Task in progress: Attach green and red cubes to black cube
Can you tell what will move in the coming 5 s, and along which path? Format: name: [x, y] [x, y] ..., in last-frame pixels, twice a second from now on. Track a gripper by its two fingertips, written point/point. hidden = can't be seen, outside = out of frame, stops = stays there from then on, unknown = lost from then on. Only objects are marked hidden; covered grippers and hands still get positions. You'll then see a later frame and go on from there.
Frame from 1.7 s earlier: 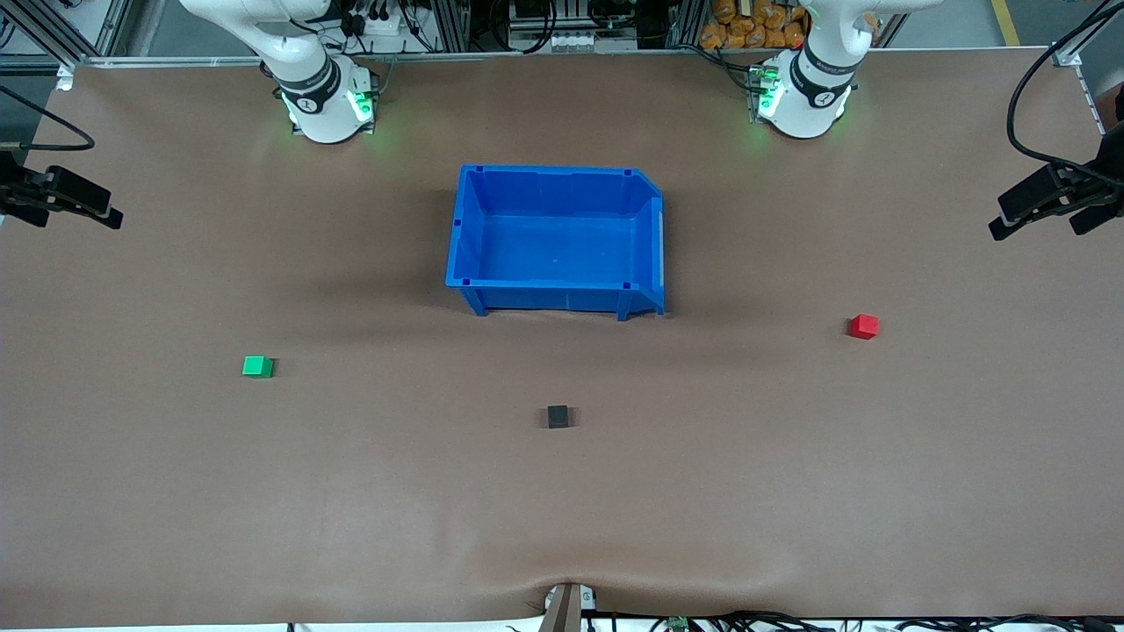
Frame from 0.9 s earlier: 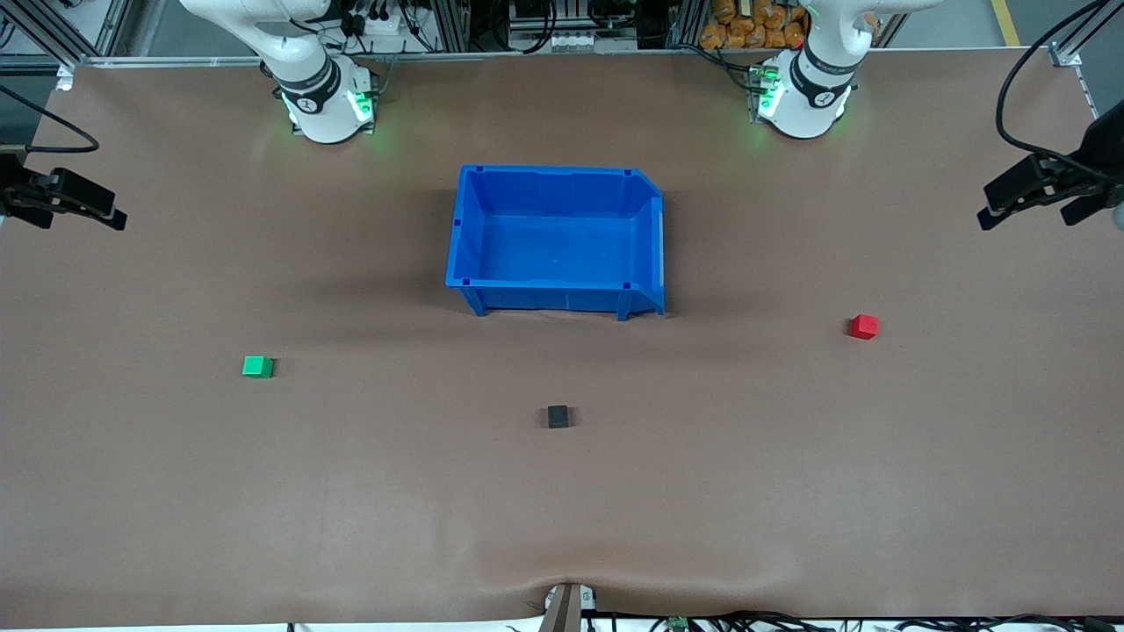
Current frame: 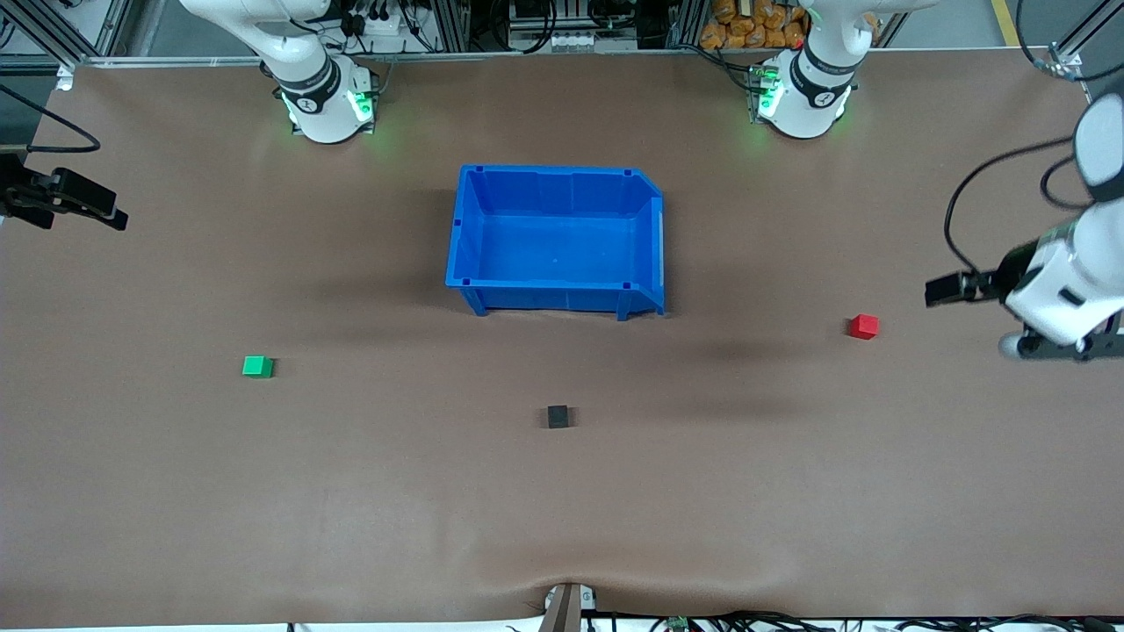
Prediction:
robot's left gripper: [933, 303]/[1002, 300] [912, 336]/[971, 332] [884, 359]/[935, 355] [884, 358]/[937, 359] [861, 356]/[909, 359] [853, 347]/[900, 353] [854, 343]/[890, 351] [850, 338]/[880, 345] [852, 338]/[876, 344] [856, 338]/[875, 343] [868, 353]/[887, 357]
robot's right gripper: [56, 223]/[124, 224] [71, 228]/[139, 227] [73, 231]/[141, 230] [89, 253]/[155, 252] [106, 272]/[170, 271] [158, 349]/[214, 350] [183, 377]/[233, 374] [221, 377]/[266, 372] [236, 368]/[273, 365] [253, 365]/[272, 362] [242, 392]/[261, 384]

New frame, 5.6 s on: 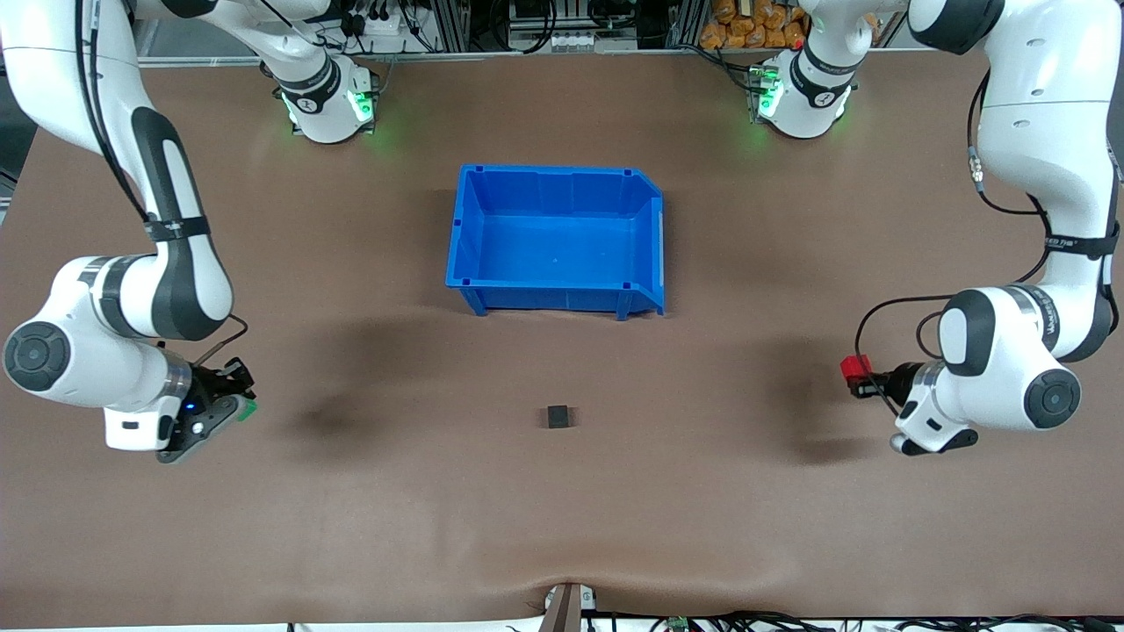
red cube: [855, 369] [798, 383] [742, 397] [700, 413] [671, 430] [631, 429] [603, 425] [595, 421] [587, 418] stops
robot's left gripper: [855, 385]/[873, 382] [808, 404]/[823, 393] [735, 409]/[745, 393] [712, 423]/[717, 404] [686, 444]/[686, 423] [632, 441]/[631, 420] [617, 435]/[616, 416] [609, 430]/[608, 411] [601, 429]/[600, 410] [592, 427]/[591, 409] [591, 430]/[590, 405]
robot's right gripper: [230, 410]/[249, 395] [294, 430]/[306, 410] [343, 451]/[350, 429] [369, 459]/[371, 437] stops

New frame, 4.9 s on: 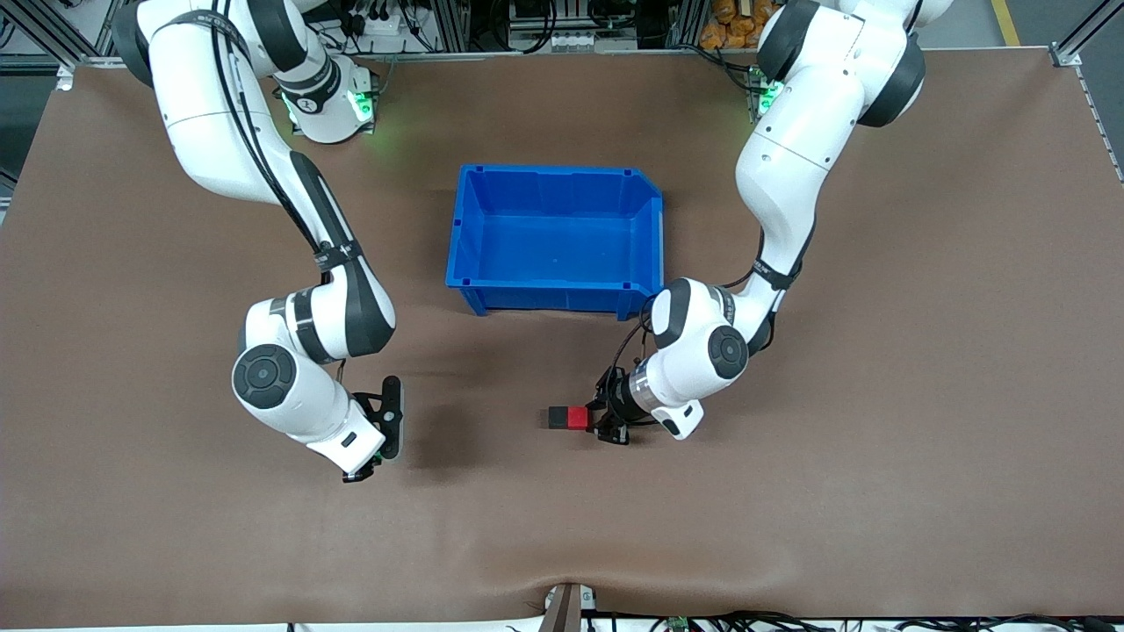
robot's left gripper: [591, 428]/[590, 408] [594, 442]/[592, 395] [628, 451]/[629, 401] [651, 453]/[653, 401] [669, 457]/[672, 404] [716, 453]/[723, 398] [764, 443]/[773, 385] [812, 405]/[830, 348] [903, 366]/[933, 315] [902, 332]/[952, 298] [908, 323]/[962, 295]
robot's right gripper: [374, 463]/[375, 441] [403, 450]/[407, 428] [446, 427]/[452, 407] [465, 414]/[473, 395] [479, 407]/[488, 388] [499, 416]/[507, 398] [517, 423]/[524, 404] [527, 420]/[533, 402] [535, 426]/[542, 405] [532, 438]/[546, 395] [513, 423]/[539, 381]

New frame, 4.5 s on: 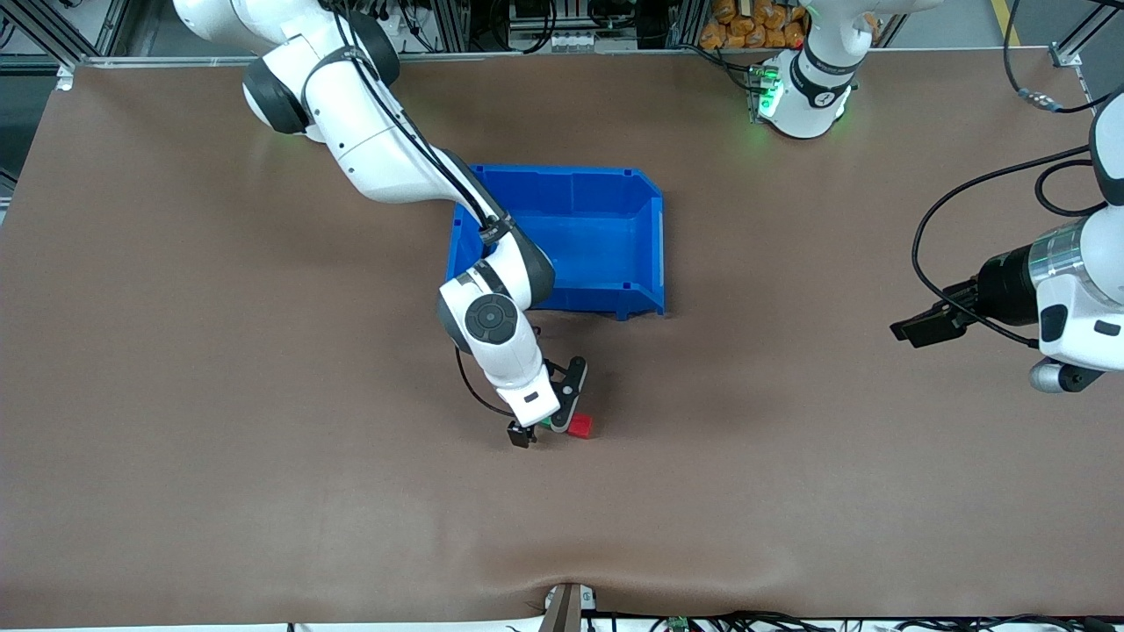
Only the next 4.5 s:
robot's left gripper: [902, 333]/[951, 298] [908, 323]/[963, 295] [941, 310]/[1002, 293] [1022, 235]/[1094, 225] [1039, 194]/[1114, 192] [1038, 189]/[1116, 185] [1036, 191]/[1117, 185] [1017, 199]/[1097, 195] [1012, 211]/[1092, 208] [1016, 203]/[1097, 200]
robot's right gripper: [531, 438]/[546, 395] [516, 424]/[540, 382] [379, 432]/[427, 395] [171, 389]/[236, 361] [56, 251]/[126, 244] [45, 216]/[117, 216] [58, 222]/[127, 223] stops

